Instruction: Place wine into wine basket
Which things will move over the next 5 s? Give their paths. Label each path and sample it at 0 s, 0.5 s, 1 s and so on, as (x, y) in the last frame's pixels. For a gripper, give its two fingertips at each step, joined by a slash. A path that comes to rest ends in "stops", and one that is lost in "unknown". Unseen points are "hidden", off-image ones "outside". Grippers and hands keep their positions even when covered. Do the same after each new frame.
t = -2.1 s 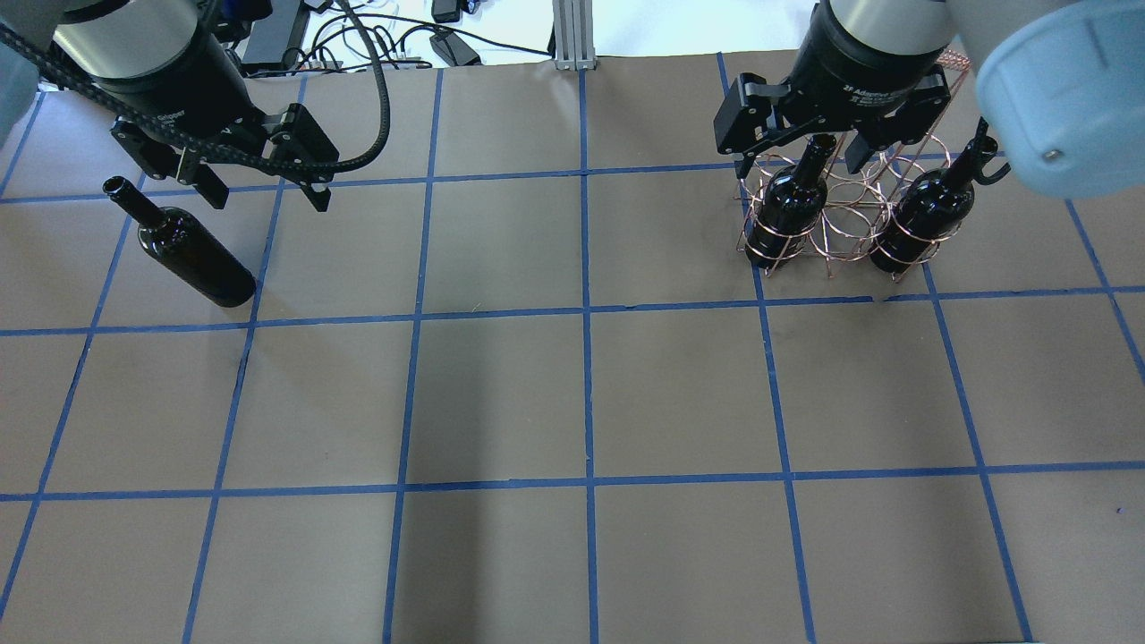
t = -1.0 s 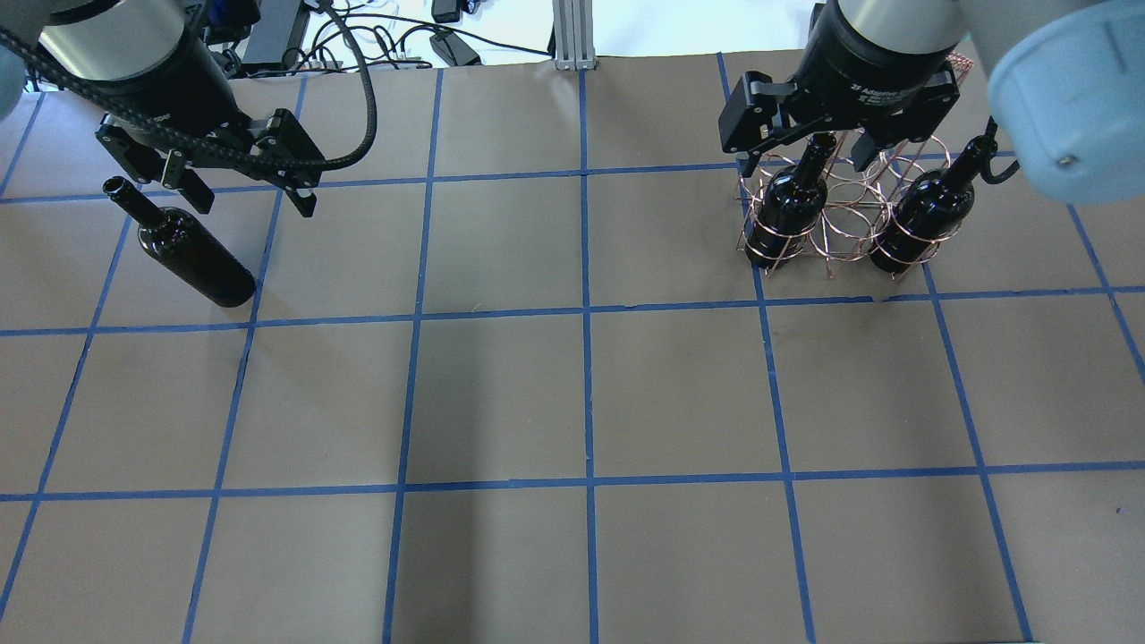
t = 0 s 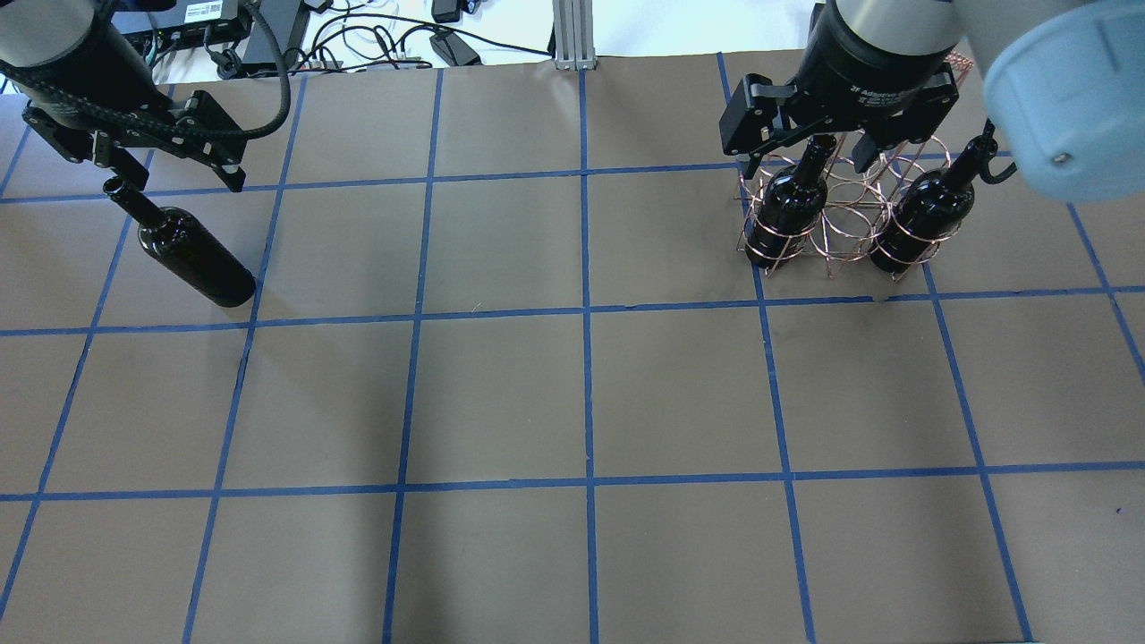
dark wine bottle: (188, 249) (188, 249) (188, 249) (188, 249) (188, 249) (188, 249) (188, 249) (188, 248) (188, 245) (216, 228) (316, 218)
robot's left gripper: (146, 184)/(236, 184) (69, 175)/(158, 174) (39, 153)/(119, 151) (84, 171)/(154, 168) (109, 190)/(173, 186) (122, 204)/(177, 200) (123, 219)/(169, 216) (131, 222)/(165, 220) (134, 219)/(158, 217) (151, 198)/(177, 196) (276, 183)/(302, 181)
robot's right gripper: (750, 168)/(854, 163) (750, 166)/(854, 161) (757, 166)/(860, 161) (758, 186)/(860, 182) stops

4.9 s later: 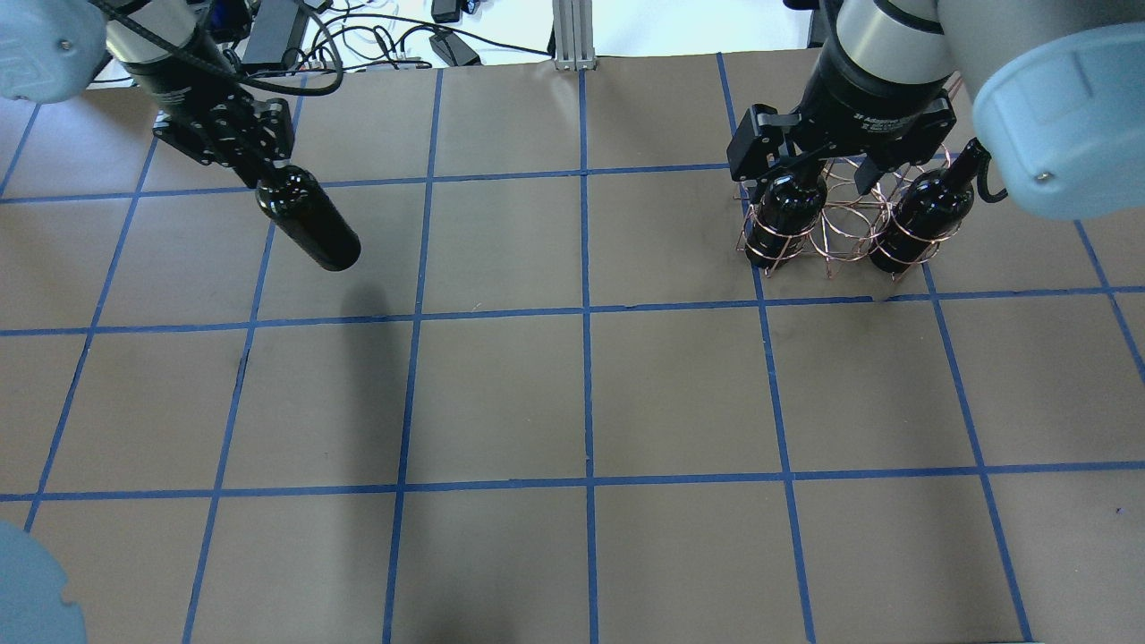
dark wine bottle: (304, 213) (421, 262) (501, 322) (523, 362) (535, 380) (548, 390) (553, 397) (553, 403) (553, 408) stops
robot's left gripper: (261, 183)/(287, 180) (389, 222)/(417, 218) (478, 298)/(507, 295) (502, 337)/(532, 335) (515, 358)/(545, 356) (527, 365)/(557, 363) (527, 371)/(557, 369) (526, 378)/(555, 377) (526, 381)/(556, 379) (514, 379)/(567, 376) (494, 355)/(577, 349)

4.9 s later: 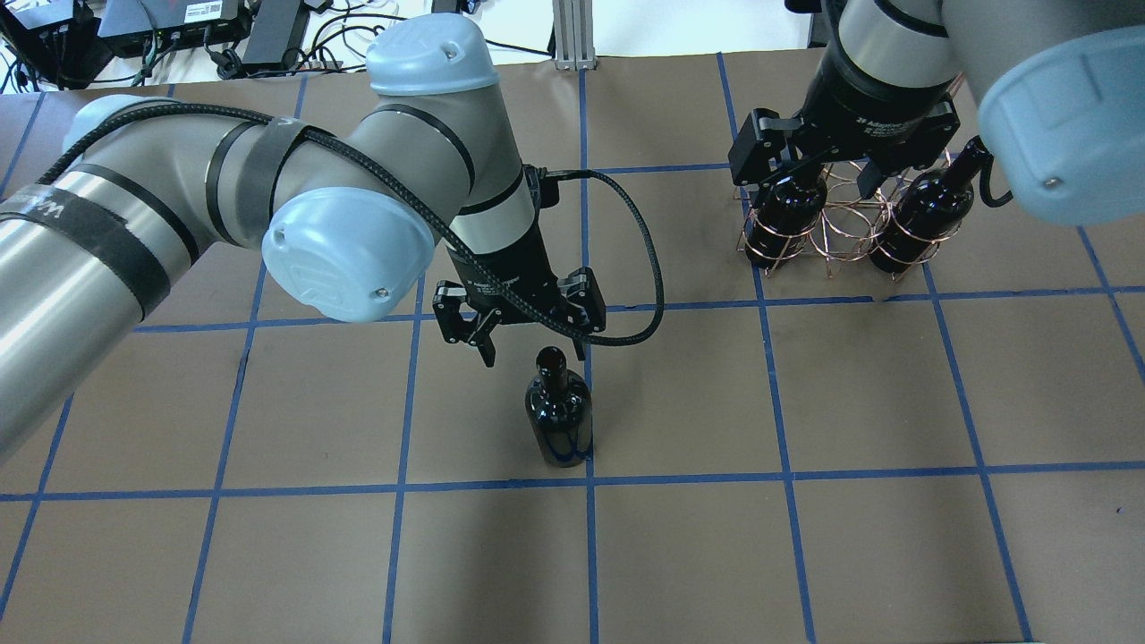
robot's left gripper: (495, 360)/(578, 353) (437, 266)/(522, 254) (260, 193)/(349, 188) (208, 198)/(300, 195) (206, 204)/(299, 201) (204, 204)/(298, 200) (202, 203)/(296, 200) (203, 203)/(296, 200) (204, 207)/(297, 204) stops
robot's right gripper: (759, 197)/(860, 189) (738, 205)/(839, 202) (623, 256)/(720, 261) (518, 326)/(611, 333) (508, 358)/(595, 362) (520, 370)/(596, 374) (545, 377)/(573, 379) (555, 354)/(562, 354) (592, 307)/(600, 308) (534, 342)/(587, 348) (523, 368)/(578, 371)

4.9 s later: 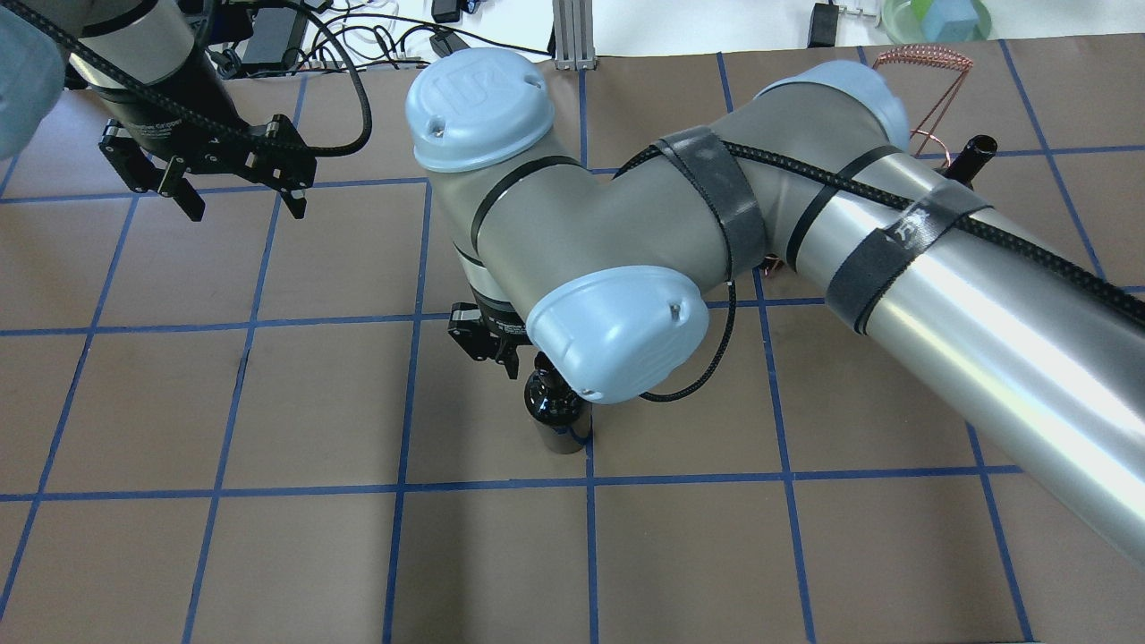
dark wine bottle: (558, 402) (558, 402) (558, 402) (560, 397) (570, 376) (691, 331) (815, 279) (858, 215) (898, 158) (894, 162) (890, 166)
robot's right gripper: (523, 368)/(577, 370) (537, 368)/(583, 370) (542, 373)/(583, 375) (543, 372)/(573, 373) (557, 347)/(588, 348) (678, 293)/(712, 293) (875, 235)/(910, 233) (940, 134)/(976, 132) (936, 92)/(970, 89) (931, 86)/(963, 81) (926, 95)/(957, 89)

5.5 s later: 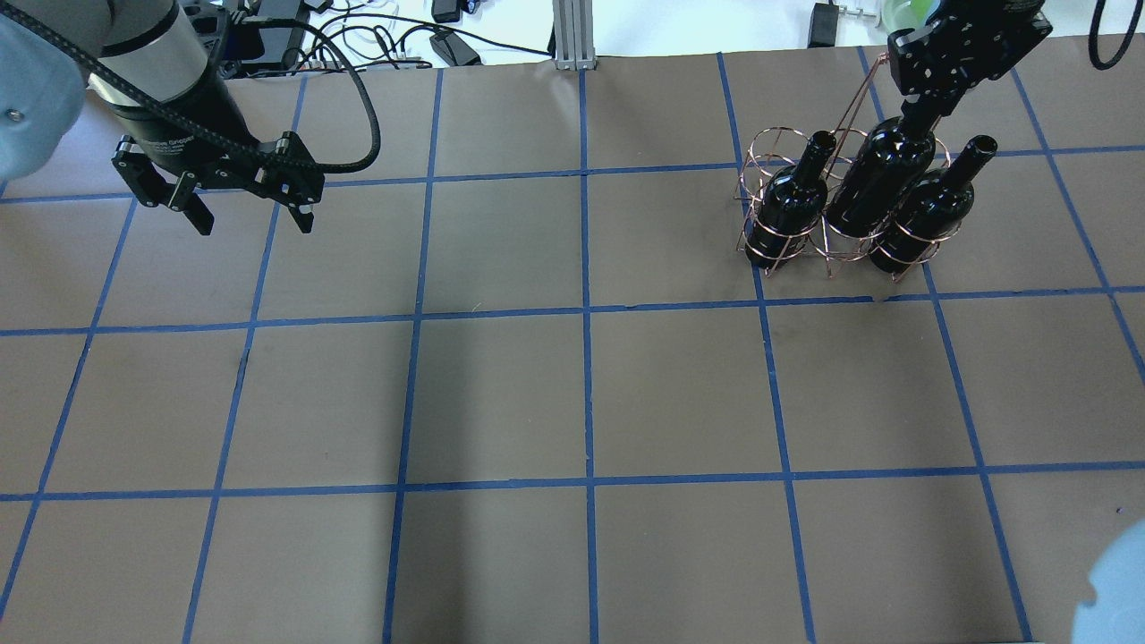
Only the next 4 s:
dark wine bottle: (886, 170) (876, 185) (866, 201) (861, 209) stops
robot's left gripper: (214, 228)/(306, 226) (215, 232)/(306, 230) (214, 226)/(306, 223) (215, 225)/(306, 223) (215, 225)/(306, 223) (203, 223)/(296, 222) (211, 205)/(309, 210) (248, 206)/(346, 210) (250, 212)/(348, 213)
robot's right gripper: (917, 111)/(948, 105) (906, 126)/(935, 121) (896, 144)/(924, 138) (892, 119)/(974, 103) (883, 130)/(987, 116) (753, 156)/(858, 150) (801, 133)/(904, 138) (795, 138)/(898, 146) (781, 135)/(884, 142)

